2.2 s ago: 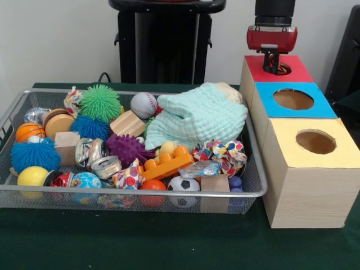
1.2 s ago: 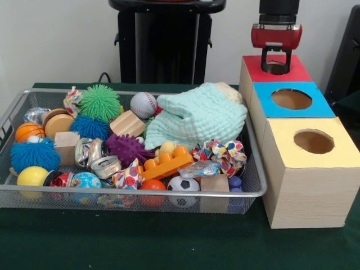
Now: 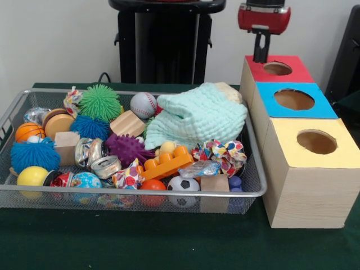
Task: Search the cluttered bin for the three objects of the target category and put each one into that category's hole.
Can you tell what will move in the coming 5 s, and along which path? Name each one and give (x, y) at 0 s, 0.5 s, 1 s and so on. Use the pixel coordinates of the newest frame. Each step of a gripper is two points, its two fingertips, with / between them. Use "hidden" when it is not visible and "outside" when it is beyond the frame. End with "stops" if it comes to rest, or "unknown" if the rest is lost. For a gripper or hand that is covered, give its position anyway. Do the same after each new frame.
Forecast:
mint green cloth: (196, 118) (196, 118) (196, 119) (196, 121) (195, 122) (194, 124) (192, 126) (190, 127) stops
cream cloth: (217, 106) (217, 106) (217, 106) (216, 106) (215, 108) (212, 110) (209, 114) (205, 118) stops
gripper: (254, 61)/(254, 61) (202, 73)/(202, 73) (185, 92)/(185, 92) (190, 104)/(190, 104) (184, 110)/(184, 110) (181, 122)/(181, 122) (177, 132)/(160, 129) (179, 138)/(162, 135) (178, 139)/(161, 136) (174, 139)/(173, 139) (172, 138)/(172, 138)

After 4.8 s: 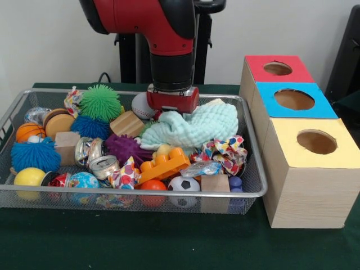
mint green cloth: (190, 127) (187, 128) (186, 128) (183, 129) (182, 130) (170, 115) (161, 100) (152, 96) (94, 85) (23, 71) (16, 72)
cream cloth: (204, 119) (202, 120) (199, 121) hidden (195, 123) hidden (178, 118) (173, 114) (129, 107) (67, 105) (56, 109)
crumpled polka-dot paper: (223, 153) (222, 153) (222, 154) (220, 154) (219, 155) (217, 158) stops
crushed clear plastic bottle: (201, 169) (202, 169) (202, 170) (201, 170) (201, 170) (199, 178) stops
gripper: (174, 139)/(174, 139) (168, 139)/(168, 139) (165, 134)/(165, 134) (159, 134)/(159, 134) (161, 134)/(161, 134) (154, 99)/(154, 99) (150, 66)/(150, 66) (151, 62)/(151, 62) (88, 55)/(88, 55) (6, 31)/(6, 31) (12, 37)/(12, 37)

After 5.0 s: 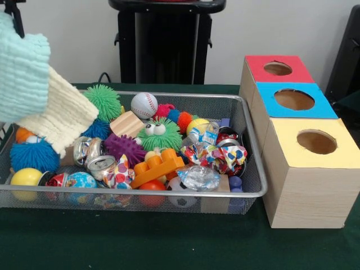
mint green cloth: (16, 72) (30, 74) (25, 129) (23, 138) stops
cream cloth: (56, 109) (62, 111) (61, 117) (55, 118) stops
green puffer ball with eyes: (159, 136) (159, 136) (159, 136) (159, 136) (159, 136) (159, 136) (159, 136) (160, 136) (159, 141) (156, 145) (152, 148)
gripper: (12, 37)/(12, 37) (22, 40)/(22, 40) (27, 38)/(9, 39) (46, 44)/(25, 45) (110, 62)/(87, 64) (148, 80)/(127, 83) (167, 101)/(147, 103) (173, 119)/(154, 122) (164, 135)/(145, 137) (159, 153)/(140, 153) (147, 156)/(147, 156)

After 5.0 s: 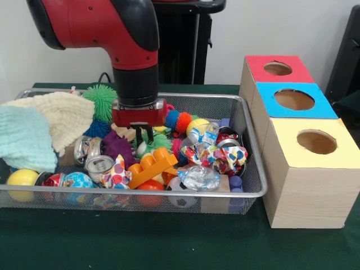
green puffer ball with eyes: (152, 148) (128, 136) (77, 110) (28, 92) (24, 87) (29, 89) (67, 149) (64, 156) stops
gripper: (147, 156)/(147, 156) (119, 140)/(119, 140) (70, 107)/(70, 107) (20, 84)/(20, 84) (10, 76)/(10, 76) (16, 78)/(16, 78) (53, 85)/(37, 86) (92, 92)/(68, 93) (140, 99)/(117, 101) (188, 106)/(167, 109) (207, 119)/(187, 122)

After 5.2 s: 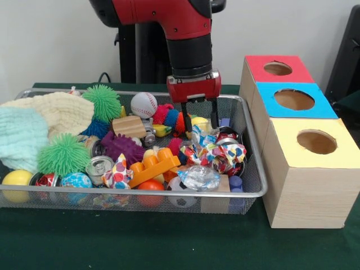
crumpled polka-dot paper: (215, 156) (217, 154) (217, 154) (220, 157) (228, 162) stops
clear bottle with blue label: (200, 141) (195, 148) (194, 149) (193, 148) (194, 143) stops
gripper: (209, 127)/(190, 130) (205, 138)/(185, 140) (204, 139)/(184, 140) (201, 141)/(182, 141) (169, 135)/(148, 134) (123, 123)/(102, 121) (120, 121)/(99, 118) (135, 126)/(114, 124) (153, 133)/(133, 132) (166, 134)/(147, 134) (175, 137)/(156, 138)

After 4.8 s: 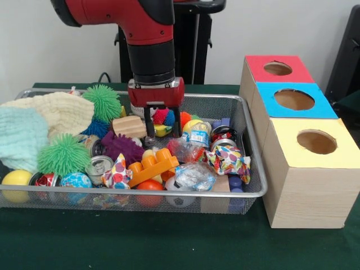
crumpled polka-dot paper: (228, 161) (229, 161) (225, 155) (227, 154) stops
clear bottle with blue label: (192, 143) (197, 143) (201, 144) (201, 146) (202, 147) (202, 147) (200, 150) (197, 151) (187, 148) stops
gripper: (171, 136)/(151, 137) (183, 139)/(164, 140) (187, 145)/(168, 147) (188, 164)/(169, 165) (191, 166)/(171, 167) (193, 166)/(173, 167) (190, 168)/(188, 168) (187, 169)/(187, 169) (163, 146)/(163, 146) (132, 111)/(132, 111) (142, 101)/(122, 100)

